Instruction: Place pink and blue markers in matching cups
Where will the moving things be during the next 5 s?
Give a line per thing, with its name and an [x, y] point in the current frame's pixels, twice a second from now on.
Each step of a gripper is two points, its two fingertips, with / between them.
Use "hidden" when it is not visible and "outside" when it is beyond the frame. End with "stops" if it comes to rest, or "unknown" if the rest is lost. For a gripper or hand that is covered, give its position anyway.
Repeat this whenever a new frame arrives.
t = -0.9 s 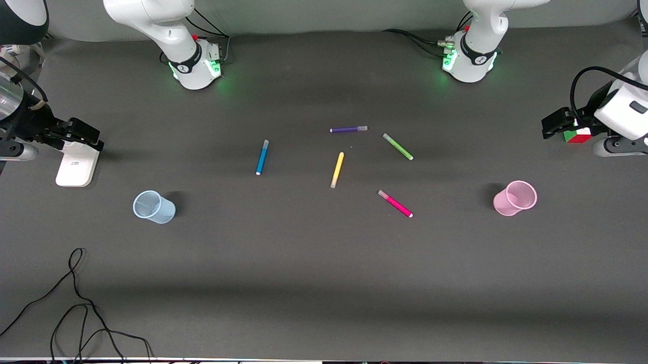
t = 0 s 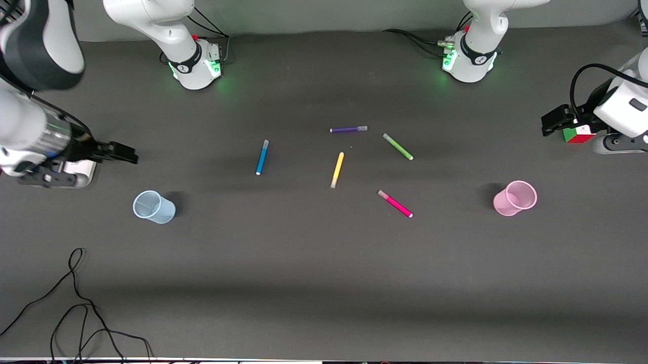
blue marker: [262, 158] [262, 158] [262, 158] [262, 158] [263, 158] [261, 164] [222, 180] [174, 198] [136, 212] [146, 207] [150, 210]
pink marker: [396, 204] hidden hidden hidden hidden [410, 203] [478, 195] [502, 190] [521, 188] [515, 195] [513, 195]
robot's left gripper: [545, 133]/[588, 130] [464, 162]/[501, 155] [388, 195]/[412, 180] [381, 208]/[398, 192] [385, 204]/[392, 197] [403, 202]/[406, 198] [481, 193]/[485, 188] [517, 195]/[519, 190] [519, 181]/[521, 177] [521, 180]/[524, 171] [525, 190]/[534, 170]
robot's right gripper: [104, 159]/[136, 160] [187, 174]/[216, 178] [237, 171]/[261, 178] [250, 167]/[268, 173] [258, 167]/[266, 170] [256, 173]/[260, 175] [206, 189]/[211, 191] [144, 209]/[149, 210] [122, 221]/[128, 220] [134, 213]/[139, 212] [125, 211]/[142, 210]

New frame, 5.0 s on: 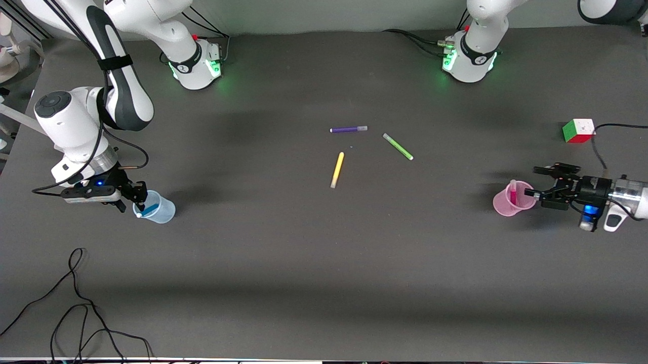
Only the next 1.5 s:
robot's left gripper: [525, 190]/[534, 170] [554, 177]/[583, 161] [554, 159]/[590, 145] [572, 151]/[614, 143]
robot's right gripper: [125, 211]/[142, 210] [113, 208]/[144, 206] [87, 190]/[121, 186] [59, 130]/[96, 126]

